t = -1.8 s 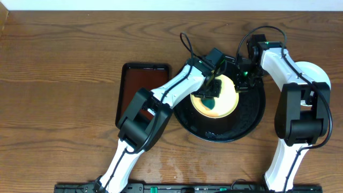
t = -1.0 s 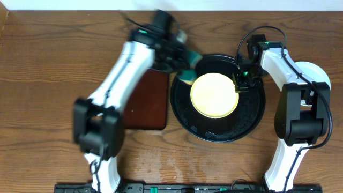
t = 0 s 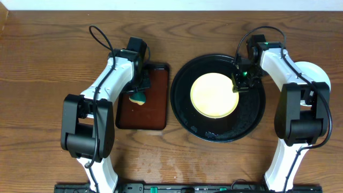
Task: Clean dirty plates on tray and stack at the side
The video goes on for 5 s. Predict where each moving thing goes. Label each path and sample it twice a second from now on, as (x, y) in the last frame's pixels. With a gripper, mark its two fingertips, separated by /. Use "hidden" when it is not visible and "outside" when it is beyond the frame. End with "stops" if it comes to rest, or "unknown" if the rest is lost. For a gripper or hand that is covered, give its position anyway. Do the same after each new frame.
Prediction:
yellow plate: (214, 95) (213, 95) (218, 76) (217, 74) (215, 74) (217, 70) (243, 64) (281, 74) (311, 82) (306, 82) (306, 83)
robot's left gripper: (137, 87)/(138, 87) (137, 87)/(138, 87) (137, 87)/(138, 87) (137, 87)/(138, 87) (137, 87)/(139, 87) (137, 86)/(139, 86) (138, 88)/(139, 88) (139, 86)/(140, 86) (140, 85)/(141, 85) (140, 85)/(141, 84) (136, 86)/(145, 85)
robot's right gripper: (234, 91)/(237, 91) (235, 90)/(235, 90) (244, 68)/(244, 68) (237, 65)/(237, 65) (230, 70)/(230, 70) (234, 67)/(234, 67) (286, 65)/(286, 65) (342, 89)/(342, 89) (335, 94)/(336, 96) (324, 84)/(330, 90) (275, 71)/(286, 75)

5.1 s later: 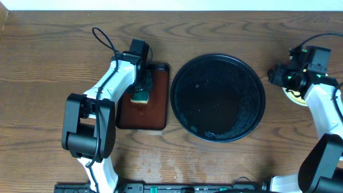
robot's left gripper: (135, 86)/(147, 84) (132, 86)/(150, 84) (132, 86)/(150, 84) (132, 86)/(150, 84) (132, 86)/(150, 84) (132, 86)/(150, 84) (132, 86)/(150, 84) (132, 86)/(150, 84) (132, 86)/(150, 84) (132, 86)/(150, 84) (131, 79)/(150, 77)
robot's right gripper: (269, 73)/(281, 77) (257, 75)/(280, 81) (257, 75)/(280, 81) (257, 77)/(280, 83) (264, 59)/(297, 59) (272, 88)/(310, 86) (263, 104)/(298, 101) (249, 111)/(278, 108) stops

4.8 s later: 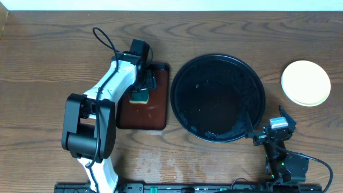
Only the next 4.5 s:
robot's left gripper: (132, 86)/(150, 84) (110, 59)/(134, 55) (63, 112)/(93, 105) (59, 139)/(85, 130) (73, 104)/(98, 102) (82, 103)/(106, 101) (94, 109)/(115, 106) (98, 108)/(121, 109) stops

